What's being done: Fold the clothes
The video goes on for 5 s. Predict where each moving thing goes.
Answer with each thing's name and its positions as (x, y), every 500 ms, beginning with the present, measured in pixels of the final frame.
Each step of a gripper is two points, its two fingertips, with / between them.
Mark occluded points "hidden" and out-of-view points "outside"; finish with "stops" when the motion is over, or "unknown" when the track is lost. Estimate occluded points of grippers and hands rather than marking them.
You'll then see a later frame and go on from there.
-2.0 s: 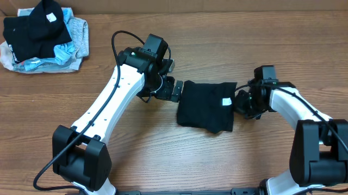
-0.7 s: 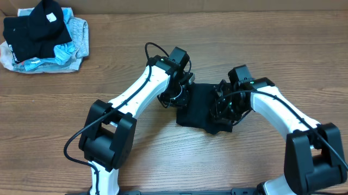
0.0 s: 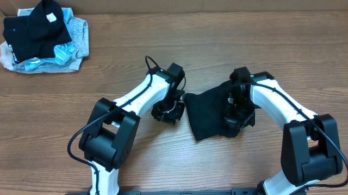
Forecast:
folded black garment with white label: (215, 113) (215, 113) (215, 113) (215, 113) (215, 114) (214, 114) (218, 112) (226, 109) (229, 107) (229, 107) (227, 99)
robot's left gripper: (173, 125)/(173, 125) (188, 112)/(193, 113) (196, 129)/(201, 130) (180, 131)/(181, 131) (178, 124)/(183, 125) (179, 123)/(187, 125) stops
robot's right gripper: (230, 129)/(230, 129) (228, 97)/(245, 101) (226, 105)/(227, 106) (247, 104)/(249, 104) (239, 118)/(249, 122) (235, 126)/(243, 128) (240, 126)/(240, 126) (255, 97)/(255, 97) (248, 83)/(272, 93) (254, 101)/(254, 101) (227, 112)/(229, 113)

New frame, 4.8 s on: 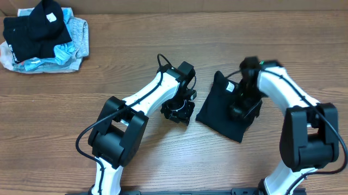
folded black garment with white label: (229, 107) (225, 90) (224, 88) (224, 88) (224, 88) (225, 88) (225, 88) (197, 75) (149, 58) (110, 39) (77, 16)
robot's left gripper: (179, 123)/(188, 125) (179, 123)/(187, 125) (172, 103)/(195, 108) (187, 61)/(206, 69) (194, 78)/(210, 81) (205, 88)/(220, 91) (210, 90)/(211, 90) (187, 76)/(187, 76) (132, 65)/(133, 65) (96, 33)/(97, 33) (64, 7)/(65, 7)
robot's right gripper: (233, 119)/(235, 120) (222, 97)/(227, 99) (229, 68)/(253, 78) (288, 59)/(308, 77) stops

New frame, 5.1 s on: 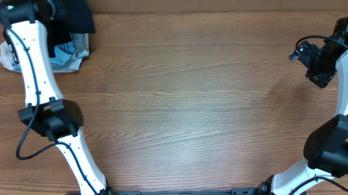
folded black garment with white label: (71, 12) (34, 19) (29, 16) (36, 6) hidden (48, 12) (47, 11) (38, 9) (33, 22) (33, 27) (32, 30)
robot's left gripper: (55, 7)/(56, 7) (11, 15)/(13, 14) (20, 38)/(21, 37) (13, 4)/(14, 4) outside (39, 9)/(41, 9) (30, 18)/(32, 18) (20, 11)/(21, 10) (13, 16)/(19, 14) (22, 33)/(43, 20) (23, 4)/outside

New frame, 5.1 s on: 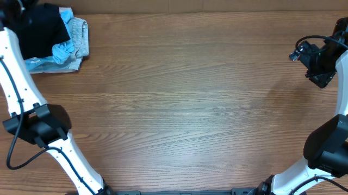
robot's left gripper: (29, 1)/outside outside (34, 24)/(37, 23) (28, 31)/(46, 22) (13, 13)/outside (31, 43)/(63, 33) (70, 75)/(102, 76) (90, 130)/(122, 134) (90, 132)/(122, 134) (97, 106)/(129, 120) (98, 104)/(130, 115)

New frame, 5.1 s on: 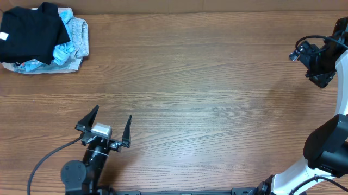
robot's left gripper: (98, 106)/(130, 116) (92, 109)/(124, 113) (92, 114)/(122, 116) stops
robot's right gripper: (290, 59)/(310, 78) (290, 59)/(310, 78) (290, 59)/(310, 78) (290, 59)/(310, 78) (290, 59)/(310, 78) (286, 57)/(307, 74) (239, 39)/(269, 40) (237, 77)/(265, 75) (237, 108)/(264, 103) (237, 112)/(264, 107) (240, 115)/(267, 110)

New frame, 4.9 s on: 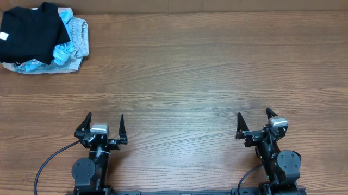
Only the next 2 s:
robot's right gripper: (239, 115)/(267, 110) (241, 114)/(269, 109) (247, 112)/(276, 109) stops

